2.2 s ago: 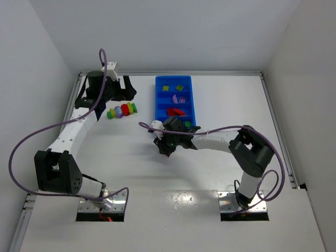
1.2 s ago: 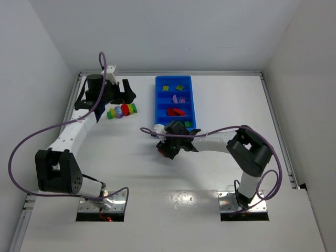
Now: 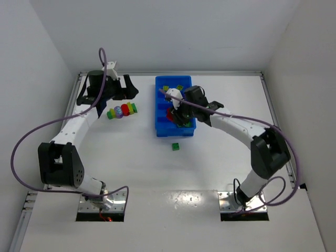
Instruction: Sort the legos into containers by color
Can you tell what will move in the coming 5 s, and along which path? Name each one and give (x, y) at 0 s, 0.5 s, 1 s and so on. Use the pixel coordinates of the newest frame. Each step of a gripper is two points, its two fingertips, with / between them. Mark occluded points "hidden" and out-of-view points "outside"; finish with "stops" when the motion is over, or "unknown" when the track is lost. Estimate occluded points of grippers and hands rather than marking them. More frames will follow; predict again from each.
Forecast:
small red lego: (171, 115) (180, 111) (186, 110) stops
square green lego: (176, 146) (176, 146) (176, 146) (176, 146) (176, 146) (176, 146) hidden hidden hidden hidden (181, 121)
robot's left gripper: (122, 91)/(137, 91) (126, 91)/(140, 91) (145, 98)/(158, 103) (163, 131)/(166, 142) (169, 146)/(170, 160) (173, 143)/(174, 157) (178, 140)/(179, 152) (176, 147)/(176, 152) (186, 100)/(188, 106) (180, 105)/(183, 109) (178, 112)/(181, 116)
robot's right gripper: (174, 121)/(176, 117) (180, 113)/(183, 110) (180, 114)/(187, 107) (188, 97)/(200, 90) (214, 95)/(229, 92) (222, 100)/(238, 97) (224, 100)/(240, 98) (223, 102)/(239, 100) (212, 105)/(227, 104) (211, 101)/(227, 100) (210, 101)/(226, 100)

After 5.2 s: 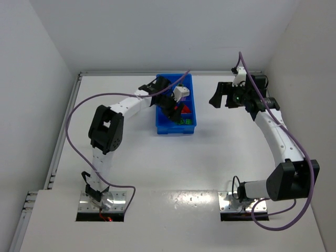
green lego: hidden (134, 108) (134, 108) (134, 107) (136, 110) (144, 129) (161, 133) (165, 128) (166, 125) (178, 121) (184, 118)
long lime lego: hidden (130, 108) (130, 108) (130, 108) (132, 111) (140, 131) (157, 135) (162, 132) (164, 129) (160, 143) (160, 145)
rounded red lego: hidden (125, 110) (125, 110) (125, 110) (127, 114) (135, 134) (152, 139) (158, 137) (159, 134) (155, 148) (155, 150)
rounded purple lego: hidden (119, 112) (119, 112) (119, 112) (122, 117) (130, 139) (146, 144) (152, 141) hidden (149, 154) (149, 154)
green lego: hidden (110, 115) (110, 115) (110, 116) (113, 122) (120, 143) hidden hidden hidden hidden hidden
robot's left gripper: (174, 115)/(180, 122) (153, 91)/(162, 99) (114, 106)/(120, 115) (111, 103)/(116, 114) (117, 112)/(121, 120) (126, 137)/(128, 146) (142, 137)/(143, 150) (148, 134)/(150, 148) (149, 131)/(151, 145) (144, 147)/(145, 160) (145, 151)/(147, 164)
robot's right gripper: (210, 101)/(226, 100) (209, 101)/(225, 99) (206, 101)/(221, 99) (203, 101)/(218, 99) (201, 102)/(216, 99) (194, 108)/(207, 105) (175, 124)/(182, 125) (163, 132)/(167, 132) (164, 130)/(165, 131) (175, 126)/(177, 126) (183, 106)/(187, 104)

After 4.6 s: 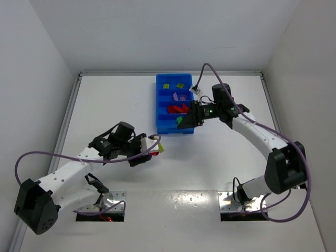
long lime lego: (159, 145) (160, 145) (161, 143) (160, 141) (161, 134) (163, 125) (164, 124) (168, 119) (173, 103) (173, 81) (179, 79)
rounded red lego: (154, 150) (155, 149) (155, 147) (155, 145) (156, 139) (159, 130) (160, 129) (160, 130) (157, 132) (150, 130) (147, 127)
rounded purple lego: (149, 154) (149, 155) (150, 153) (150, 150) (152, 145) (154, 136) (155, 135) (156, 136) (152, 139) (146, 137) (144, 134)
robot's left gripper: (144, 149)/(146, 162) (145, 151)/(147, 163) (145, 147)/(148, 159) (145, 145)/(148, 157) (146, 141)/(151, 152) (149, 131)/(154, 143) (151, 131)/(156, 143) (151, 129)/(156, 141) (148, 137)/(152, 149) (139, 133)/(146, 143) (137, 131)/(145, 141)
robot's right gripper: (177, 127)/(179, 126) (183, 106)/(187, 103) (188, 124)/(191, 121) (182, 125)/(190, 117) (169, 123)/(173, 120) (164, 122)/(166, 126) (161, 122)/(162, 124) (164, 120)/(165, 121) (176, 107)/(177, 109) (173, 79)/(176, 78) (178, 80)/(182, 78)

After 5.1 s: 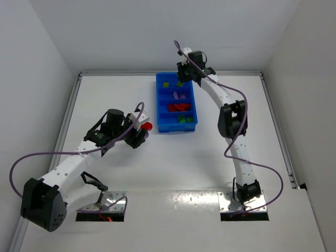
rounded red lego: (146, 127) (147, 125) (149, 125) (150, 123) (151, 121) (154, 118) (167, 102) (173, 106) (170, 106) hidden hidden
rounded purple lego: (144, 134) (144, 133) (146, 132) (147, 130) (148, 129) stops
robot's left gripper: (137, 130)/(145, 140) (137, 130)/(145, 139) (140, 129)/(147, 138) (142, 126)/(149, 136) stops
robot's right gripper: (179, 78)/(183, 77) (178, 80)/(188, 76) (174, 80)/(179, 79) (155, 109)/(159, 112) (149, 117)/(154, 119) (149, 121)/(151, 122) (166, 103)/(168, 104) (174, 107)/(177, 105) (169, 105)/(173, 102) (160, 106)/(170, 101) (155, 108)/(158, 114)

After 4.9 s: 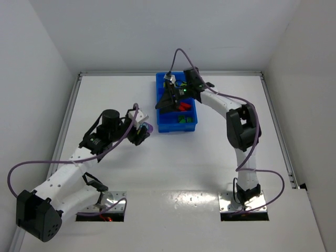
rounded purple lego: (148, 128) (147, 126) (147, 125) (147, 124) (147, 122) (152, 118) (156, 114) (154, 114) (152, 113) (153, 111) (153, 109)
curved lime lego: (141, 132) (141, 131) (141, 130) (142, 129) (143, 129) (148, 124) (153, 120) (149, 121) (148, 120) (146, 122) (144, 123)
green lego: hidden hidden hidden hidden hidden hidden (152, 125) (148, 125) (147, 125) (145, 126) (143, 127)
robot's left gripper: (142, 124)/(150, 134) (142, 123)/(149, 133) (142, 121)/(150, 131) (142, 119)/(150, 129) (143, 121)/(153, 134) (138, 124)/(148, 136) (135, 125)/(138, 127) (143, 127)/(143, 131) (144, 129)/(143, 134) (145, 126)/(144, 130) (145, 127)/(145, 129)
robot's right gripper: (155, 108)/(159, 113) (149, 113)/(151, 119) (145, 120)/(148, 125) (145, 124)/(146, 126) (145, 125)/(146, 126) (149, 119)/(150, 119) (159, 115)/(160, 115) (156, 115)/(156, 116) (153, 114)/(154, 115) (149, 117)/(150, 117) (147, 114)/(148, 114)

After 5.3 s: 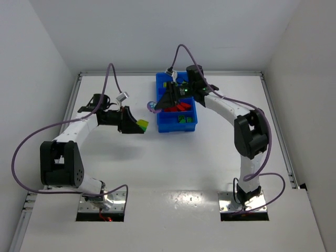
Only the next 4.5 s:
rounded purple lego: (154, 107) (169, 94) (173, 94) (168, 95) hidden hidden hidden hidden hidden (170, 96)
curved lime lego: (143, 123) (139, 123) (136, 119) (135, 119) (139, 120) (140, 117) (140, 116) (140, 116) (153, 105) (168, 87)
green lego: (142, 128) (138, 128) (136, 124) (135, 123) (138, 124) (138, 122) (138, 120) (138, 121) (139, 126) (138, 126)
robot's left gripper: (144, 129)/(144, 131) (139, 128)/(140, 131) (136, 124)/(138, 127) (136, 123)/(138, 126) (138, 124)/(141, 128) (138, 119)/(141, 123) (139, 118)/(142, 123) (138, 119)/(142, 123) (139, 127)/(142, 131) (137, 126)/(141, 130)
robot's right gripper: (155, 108)/(156, 108) (171, 92)/(175, 91) (173, 92)/(177, 91) (166, 94)/(176, 90) (153, 99)/(158, 99) (141, 113)/(145, 114) (137, 116)/(141, 117) (138, 117)/(140, 118) (152, 105)/(155, 106) (166, 97)/(171, 96)

